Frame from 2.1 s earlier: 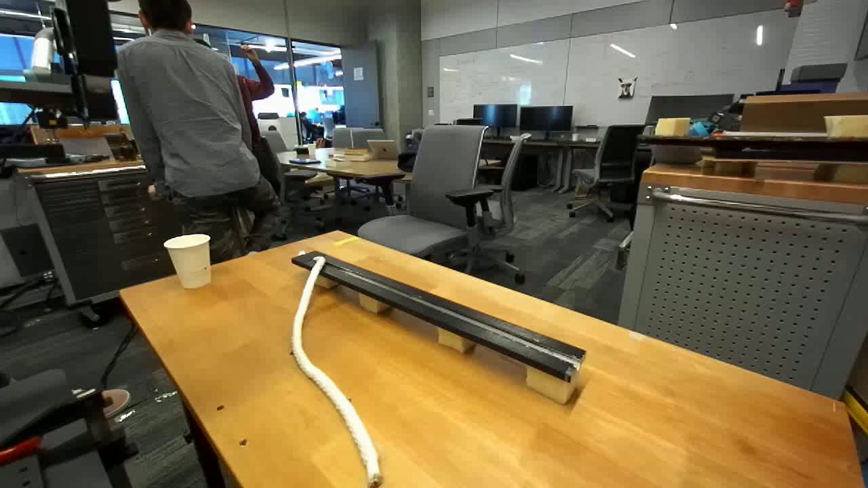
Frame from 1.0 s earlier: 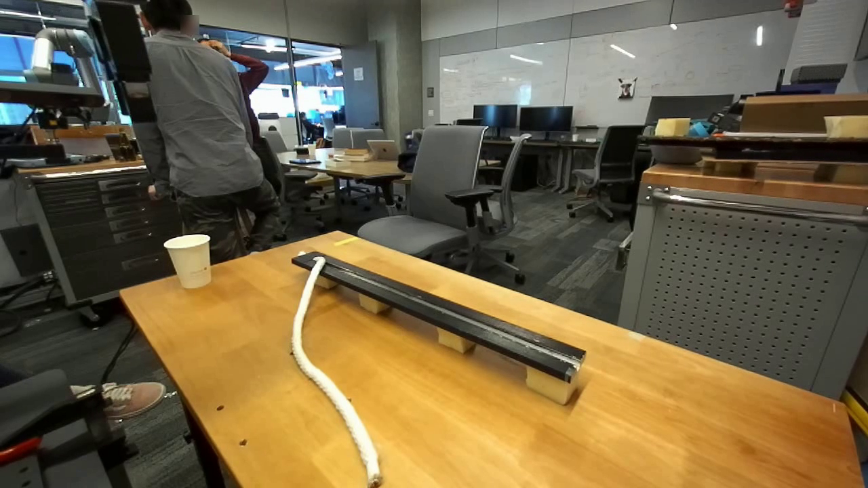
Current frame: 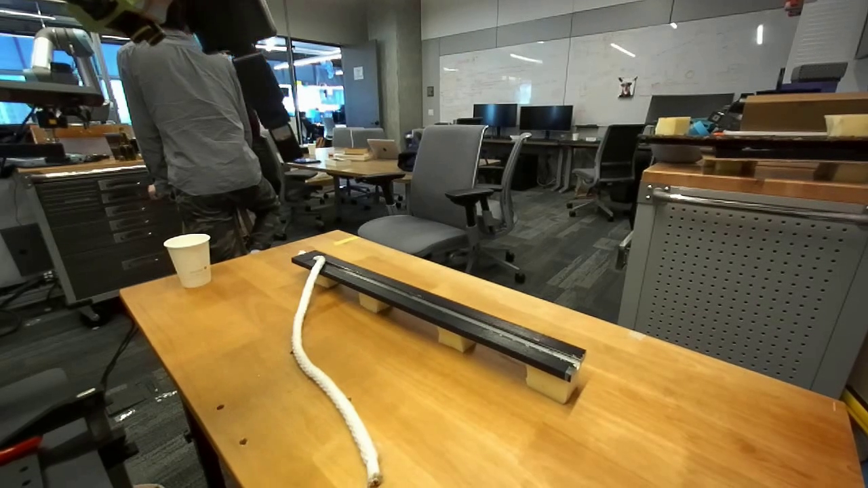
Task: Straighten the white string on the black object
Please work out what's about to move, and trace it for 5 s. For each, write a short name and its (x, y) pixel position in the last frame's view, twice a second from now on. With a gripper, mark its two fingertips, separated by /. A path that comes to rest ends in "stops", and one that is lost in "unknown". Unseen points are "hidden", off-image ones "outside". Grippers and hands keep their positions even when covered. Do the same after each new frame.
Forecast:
gripper: (294, 159)/(288, 145) (314, 186)/(315, 168) (314, 185)/(316, 168) (310, 254)/(329, 222) (340, 321)/(373, 278) (364, 369)/(405, 322) (363, 404)/(409, 356) (352, 447)/(402, 397) (341, 467)/(393, 417) (353, 473)/(395, 430) (372, 465)/(386, 451)

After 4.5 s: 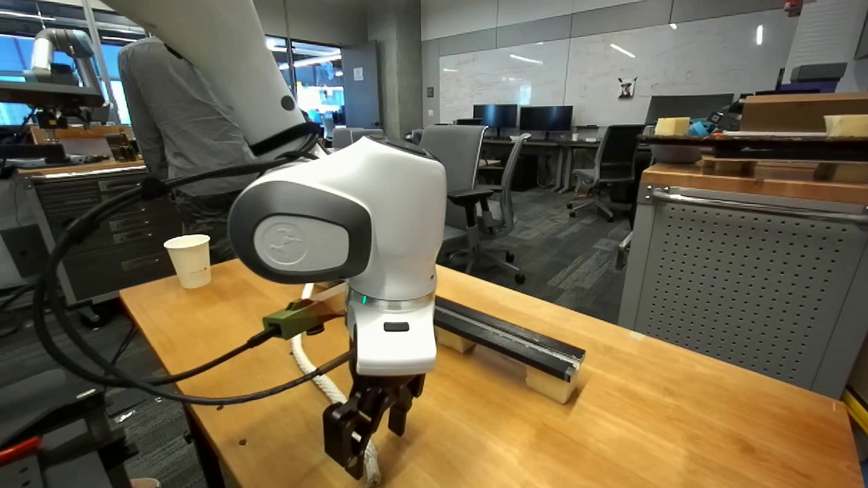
white string: (309, 369) (309, 366) (308, 364) (325, 354) (369, 320) (393, 279) (408, 247) (418, 250) (428, 262) (431, 281) (431, 301)
gripper: (354, 473)/(394, 433) (373, 464)/(385, 452) (383, 450)/(388, 445) (417, 379)/(421, 374) (453, 290)/(456, 285) (461, 216)/(464, 212) (483, 170)/(486, 166) (493, 178)/(495, 173) (518, 200)/(520, 196) (522, 236)/(524, 232) (525, 279)/(526, 275)

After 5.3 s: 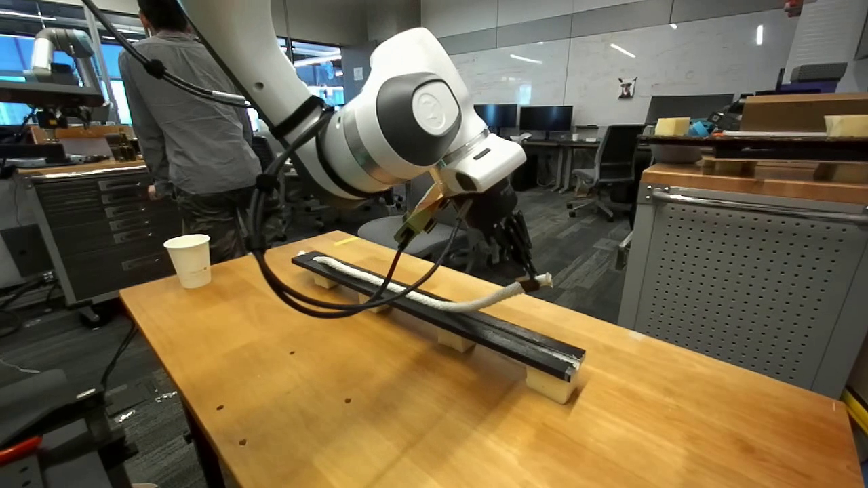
black channel on wooden blocks: (429, 310) (429, 310) (429, 310) (430, 311) (435, 313) (440, 316) stops
gripper: (533, 290)/(534, 286) (546, 318)/(545, 314) (539, 341)/(538, 337) (555, 329)/(555, 325) (568, 344)/(568, 340) (564, 351)/(564, 347) (571, 351)/(572, 346) (586, 361)/(590, 343) (577, 360)/(587, 322) (513, 309)/(518, 279) (455, 267)/(455, 243)

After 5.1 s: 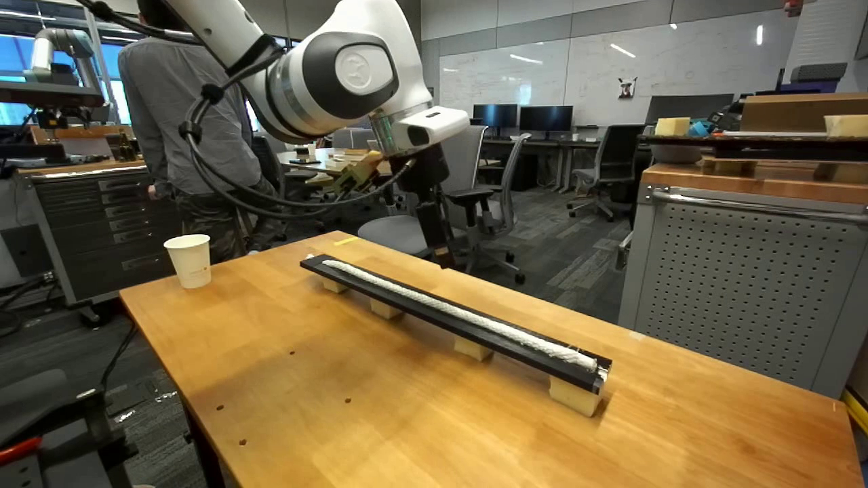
gripper: (449, 266)/(448, 243) (395, 271)/(387, 253) (388, 271)/(379, 253) (369, 272)/(361, 255) (350, 266)/(338, 254) (340, 249)/(326, 245) (336, 229)/(321, 228) (341, 235)/(327, 231) (338, 250)/(330, 246) (332, 253)/(331, 252) (337, 260)/(337, 260)

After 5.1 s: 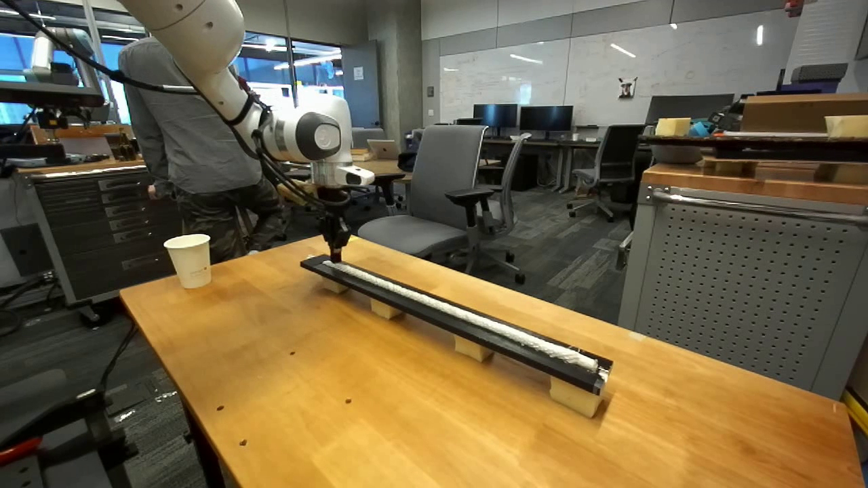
gripper: (338, 261)/(337, 261) (343, 265)/(342, 265) (351, 263)/(351, 263) (347, 262)/(346, 262) (345, 260)/(345, 260) (352, 270)/(351, 270) (362, 275)/(362, 275) (376, 277)/(376, 277) (379, 275)/(379, 275) (372, 269)/(372, 269) (373, 276)/(373, 276)

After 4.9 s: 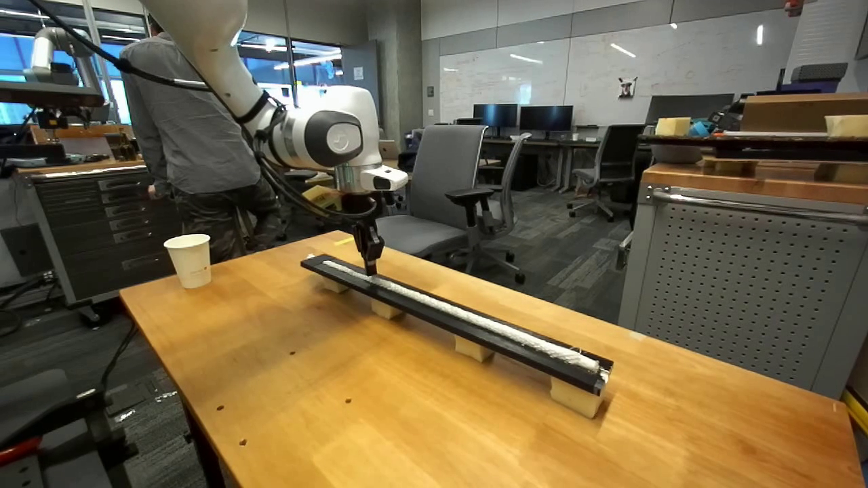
gripper: (372, 274)/(372, 274) (376, 279)/(376, 279) (386, 284)/(386, 284) (393, 286)/(392, 286) (399, 288)/(399, 288) (402, 289)/(402, 289) (400, 286)/(400, 285) (401, 285)/(401, 285) (404, 294)/(404, 294) (410, 296)/(410, 296) (422, 299)/(422, 298)

